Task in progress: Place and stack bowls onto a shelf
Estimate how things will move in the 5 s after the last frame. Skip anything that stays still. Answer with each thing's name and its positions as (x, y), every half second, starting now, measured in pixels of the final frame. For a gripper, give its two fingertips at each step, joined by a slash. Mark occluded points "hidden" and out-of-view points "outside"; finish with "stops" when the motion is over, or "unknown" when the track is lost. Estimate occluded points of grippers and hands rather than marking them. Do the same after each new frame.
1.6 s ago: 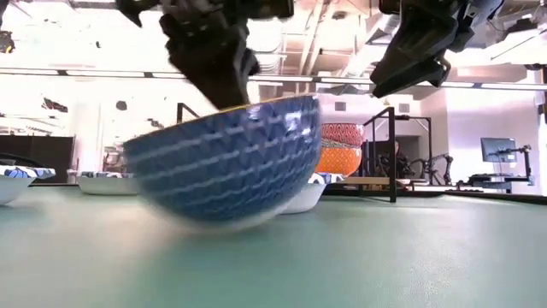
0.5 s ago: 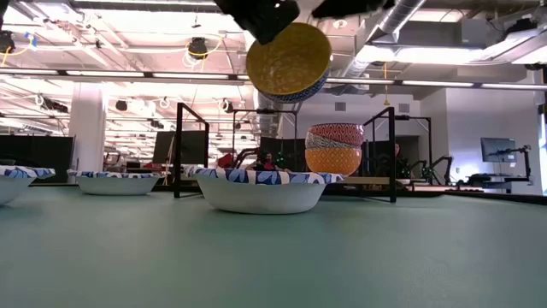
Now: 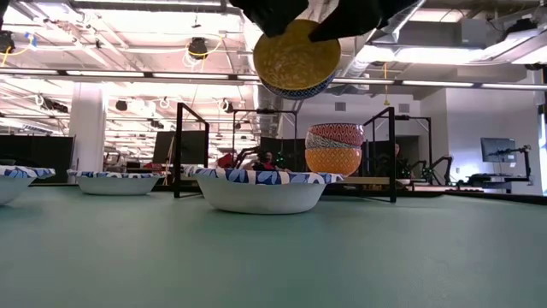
blue bowl with yellow inside: (297, 60) (308, 74) (319, 81) (330, 97) (338, 123) (340, 125) stops
white paper bowl with blue rim: (263, 189) (263, 189) (263, 189) (263, 189) (263, 189) (263, 189) (263, 189) (263, 189) (263, 189) (264, 177) (257, 156)
robot's left gripper: (285, 22)/(285, 23) (312, 14)/(312, 14) (304, 14)/(304, 14) (290, 57)/(290, 57) (287, 62)/(287, 62) (284, 66)/(284, 66) (276, 71)/(276, 71) (250, 89)/(251, 89) (229, 149)/(229, 149) (239, 171)/(243, 164) (235, 192)/(237, 189)
robot's right gripper: (312, 42)/(318, 39) (323, 69)/(325, 68) (322, 62)/(323, 62) (350, 106)/(351, 106) (342, 131)/(344, 132) (341, 117)/(348, 120) (338, 123)/(345, 124) (331, 70)/(337, 74) (343, 40)/(346, 49) (344, 26)/(345, 36) (333, 18)/(334, 29)

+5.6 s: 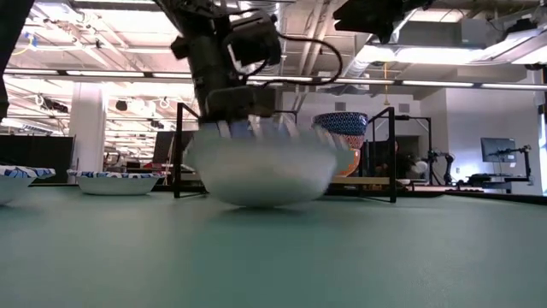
white paper bowl with blue rim: (267, 163) (269, 189) (269, 189) (268, 189) (272, 169) (278, 158) (256, 152) (267, 112) (273, 82) (257, 95) (246, 94)
robot's left gripper: (239, 177)/(239, 177) (238, 145)/(238, 145) (240, 174)/(243, 173) (221, 139)/(224, 141) (204, 98)/(207, 96) (198, 102)/(201, 100) (198, 102)/(201, 100) (220, 85)/(224, 81) (216, 49)/(222, 45) (197, 53)/(204, 53) (197, 55)/(204, 57)
robot's right gripper: (334, 18)/(335, 29) (337, 23)/(337, 33) (339, 21)/(339, 32) (328, 89)/(332, 97) (307, 163)/(313, 167) (300, 189)/(305, 194) (302, 188)/(302, 188) (307, 109)/(307, 109) (318, 76)/(318, 76) (297, 84)/(297, 84) (283, 85)/(283, 85)

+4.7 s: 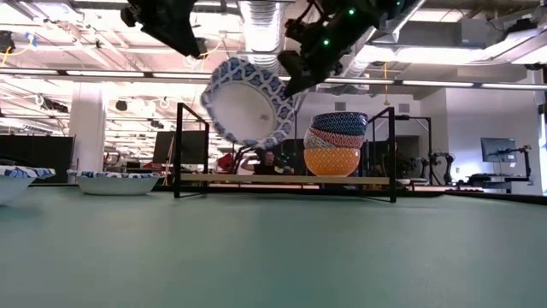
white paper bowl with blue rim: (249, 104) (244, 88) (247, 93) (242, 92) (242, 102) (243, 118) (243, 136) (243, 153) (243, 160) stops
robot's left gripper: (194, 53)/(201, 54) (207, 55)/(213, 56) (214, 51)/(218, 50) (214, 58)/(224, 54) (225, 73)/(225, 73) (221, 114)/(221, 114) (226, 132)/(227, 131) (214, 124)/(222, 122) (183, 111)/(190, 111) (134, 114)/(144, 118) (133, 141)/(143, 145)
robot's right gripper: (288, 95)/(288, 95) (283, 81)/(283, 81) (288, 89)/(288, 89) (285, 85)/(285, 85) (275, 83)/(280, 84) (296, 40)/(306, 44) (298, 52)/(308, 55) (303, 64)/(313, 65) (309, 71)/(319, 71) (306, 66)/(316, 66) (305, 65)/(315, 66)

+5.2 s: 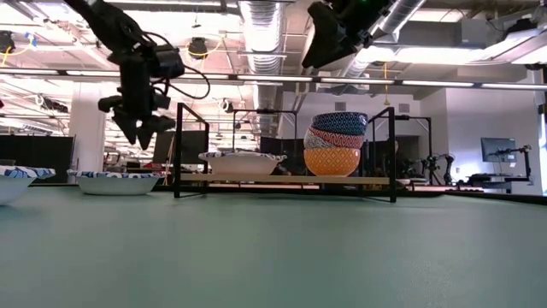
white paper bowl with blue rim: (116, 183) (118, 177) (137, 171) (140, 176) stops
robot's left gripper: (135, 146)/(144, 150) (128, 174)/(134, 181) (129, 183)/(133, 187) (131, 179)/(131, 179) (135, 163)/(135, 163) (137, 164)/(145, 168) (138, 162)/(150, 166) (133, 161)/(143, 164) (111, 152)/(123, 156) (88, 171)/(102, 176) (87, 180)/(102, 185)
robot's right gripper: (305, 66)/(315, 67) (305, 68)/(315, 68) (305, 68)/(315, 68) (304, 67)/(314, 68) (305, 73)/(315, 73) (302, 71)/(312, 73) (302, 70)/(311, 71) (303, 73)/(312, 73) (305, 75)/(314, 75) stops

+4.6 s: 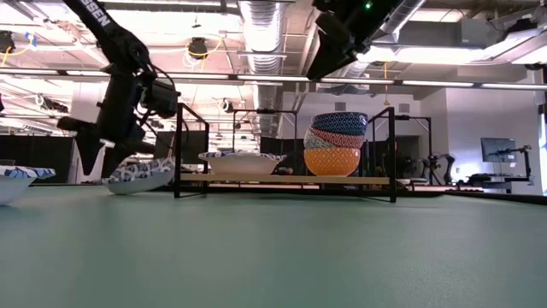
white paper bowl with blue rim: (144, 176) (138, 180) (133, 183) (114, 171) (105, 169) (103, 181) (103, 184) (103, 182) (104, 171) (122, 106) (139, 78)
robot's left gripper: (88, 176)/(102, 181) (90, 182)/(104, 186) (82, 173)/(97, 179) (68, 185)/(84, 191) (68, 188)/(68, 188) (67, 159)/(75, 161) (43, 166)/(68, 170) (47, 174)/(65, 177) (70, 163)/(70, 163) (100, 79)/(100, 79) (142, 46)/(142, 46)
robot's right gripper: (309, 78)/(317, 78) (308, 77)/(316, 77) (312, 81)/(319, 80) (312, 80)/(319, 80) (310, 78)/(317, 78) (309, 77)/(316, 77) (309, 78)/(316, 77) (309, 77)/(316, 77) (307, 75)/(314, 75) (296, 86)/(306, 86) (265, 41)/(275, 50)

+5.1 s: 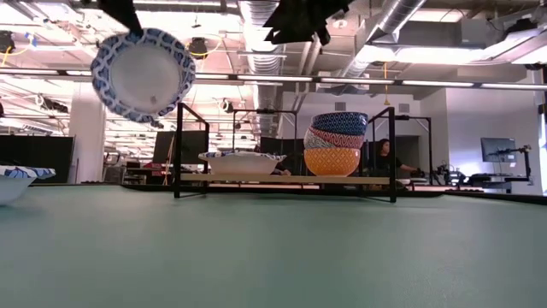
white paper bowl with blue rim: (143, 75) (179, 39) (207, 35) (213, 40) (213, 44) (219, 45) (238, 60) (254, 96) (247, 128) (248, 140) (248, 148)
robot's left gripper: (146, 35)/(146, 35) (157, 4)/(157, 4) (193, 9)/(193, 9) (199, 14)/(199, 14) (193, 20)/(193, 20) (196, 19)/(196, 19) (203, 18)/(203, 18) (194, 34)/(201, 33) (202, 55)/(211, 57) (204, 58)/(213, 61) (193, 59)/(201, 62)
robot's right gripper: (262, 34)/(272, 43) (258, 16)/(268, 25) (259, 18)/(267, 26) (262, 18)/(270, 26) (268, 15)/(278, 20) (251, 26)/(259, 32) (258, 44)/(258, 45) (282, 93)/(282, 93) (270, 127)/(271, 128) (266, 123)/(274, 130) (270, 124)/(279, 128)

